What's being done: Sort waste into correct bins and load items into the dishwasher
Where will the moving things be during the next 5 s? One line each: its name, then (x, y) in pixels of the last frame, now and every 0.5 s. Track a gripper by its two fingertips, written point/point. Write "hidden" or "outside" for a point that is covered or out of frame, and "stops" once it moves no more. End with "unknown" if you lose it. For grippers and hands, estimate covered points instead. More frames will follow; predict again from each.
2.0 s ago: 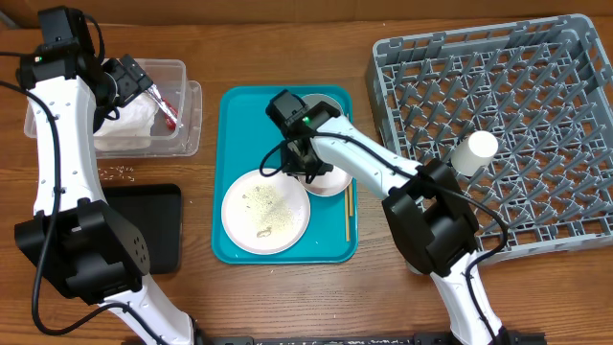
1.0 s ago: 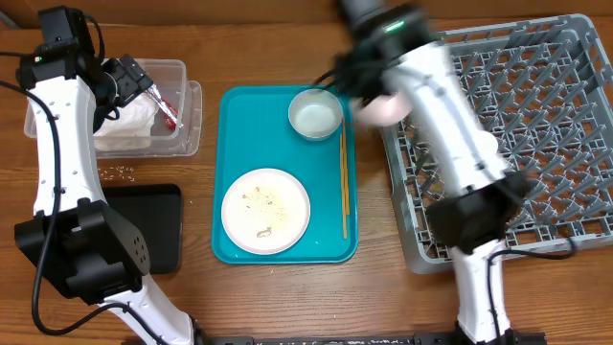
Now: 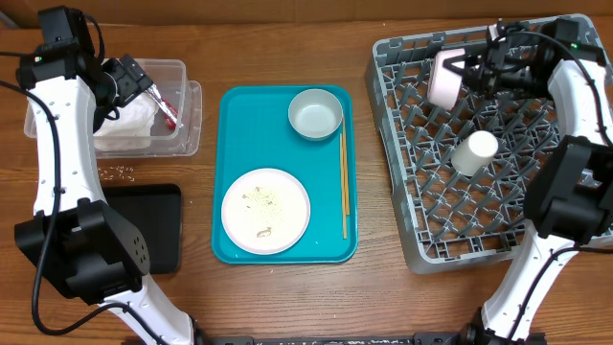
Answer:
pink bowl: (444, 78) (461, 85) (472, 101) (474, 112) (474, 113) (474, 113) (474, 113) (474, 113) hidden (474, 113) (474, 113)
light grey bowl: (315, 114) (315, 114) (315, 114) (315, 114) (315, 114) hidden hidden hidden hidden (544, 78) (527, 97)
robot's right gripper: (445, 67)/(445, 67) (461, 69)/(461, 70) (514, 60)/(526, 78) (456, 52)/(486, 70) (304, 66)/(344, 67) (283, 128)/(312, 120) (284, 134)/(294, 130) (284, 134)/(284, 134) (371, 51)/(371, 51) (526, 48)/(526, 48) (529, 79)/(529, 79)

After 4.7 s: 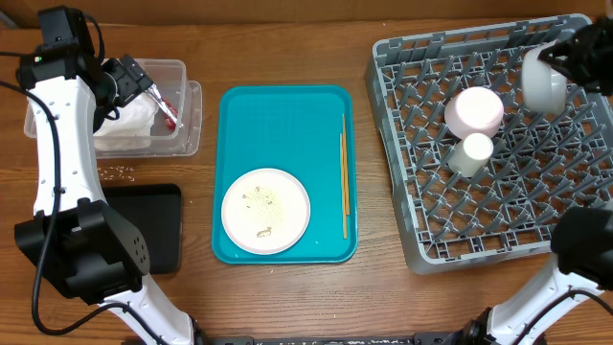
light grey bowl: (544, 78) (515, 109) (514, 123) (518, 120) (527, 114) (531, 118) (535, 132) (538, 141) (538, 148) (537, 153) (537, 153)
robot's right gripper: (541, 57)/(541, 57) (530, 93)/(530, 94) (533, 108)/(533, 108) (530, 107)/(530, 107) (549, 101)/(549, 101) (546, 107)/(545, 108) (563, 113)/(562, 123) (566, 108)/(574, 124) (507, 108)/(514, 114) (359, 112)/(383, 115) (331, 158)/(347, 156)

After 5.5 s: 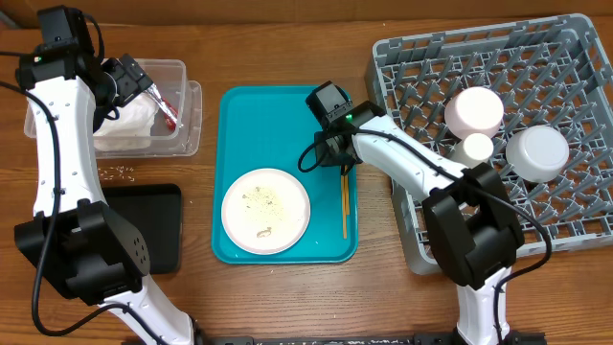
wooden chopstick: (343, 186) (343, 186) (340, 186) (363, 155) (402, 112) (409, 116) hidden hidden hidden hidden hidden
wooden chopstick: (346, 165) (346, 165) (346, 165) (346, 165) (346, 165) (346, 165) (346, 165) (346, 165) (344, 165) (340, 164) (355, 152)
robot's right gripper: (328, 156)/(344, 154) (329, 161)/(343, 159) (335, 160)/(338, 159) (348, 129)/(348, 129) (414, 77)/(414, 77) (388, 91)/(410, 88) (344, 111)/(372, 105) (315, 142)/(353, 136) (326, 148)/(348, 145) (334, 154)/(342, 153) (349, 109)/(349, 109)

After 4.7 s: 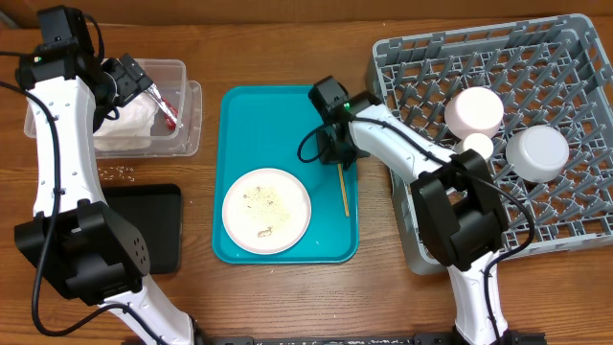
wooden chopstick: (340, 165) (365, 144) (390, 123) hidden hidden hidden hidden hidden hidden hidden hidden
robot's right gripper: (338, 155)/(339, 155) (392, 85)/(392, 85) (405, 98)/(414, 96) (386, 106)/(413, 104) (366, 130)/(393, 123) (374, 118)/(388, 117) (380, 102)/(386, 103) (378, 99)/(387, 101) (361, 78)/(394, 87) (389, 74)/(431, 72) (371, 113)/(401, 107)

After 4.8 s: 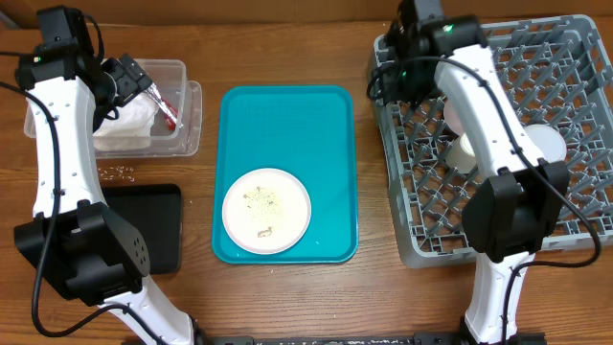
robot's left gripper: (105, 117)/(142, 85) (105, 117)/(142, 85) (105, 117)/(142, 85) (105, 117)/(142, 85) (105, 117)/(142, 85) (105, 117)/(142, 85) (146, 113)/(176, 78) (265, 140)/(309, 134) (287, 157)/(328, 166) (299, 186)/(330, 185) (292, 183)/(322, 182)
robot's right gripper: (376, 100)/(408, 94) (374, 110)/(395, 108) (384, 92)/(400, 93) (385, 90)/(412, 93) (421, 25)/(468, 38) (572, 33)/outside stops

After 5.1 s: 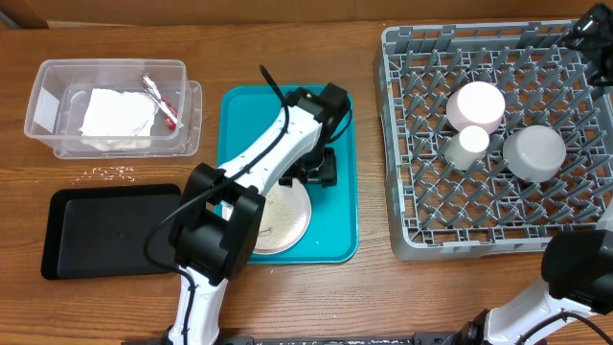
pale pink plate: (266, 211) (266, 211) (264, 211) (259, 198) (245, 185) (201, 175) (157, 165) (134, 169) (129, 181) (130, 183) (133, 178)
rice and food scraps: (266, 210) (266, 210) (264, 210) (259, 199) (254, 190) hidden hidden (131, 179) (127, 190) (126, 201) (127, 206)
robot's left gripper: (292, 186)/(321, 185) (289, 199)/(313, 198) (293, 201)/(306, 201) (299, 198)/(299, 198) (290, 182)/(291, 182) (262, 154)/(263, 154) (192, 141)/(192, 141) (173, 142)/(173, 142) (153, 144)/(153, 144) (143, 139)/(143, 139) (137, 132)/(137, 132)

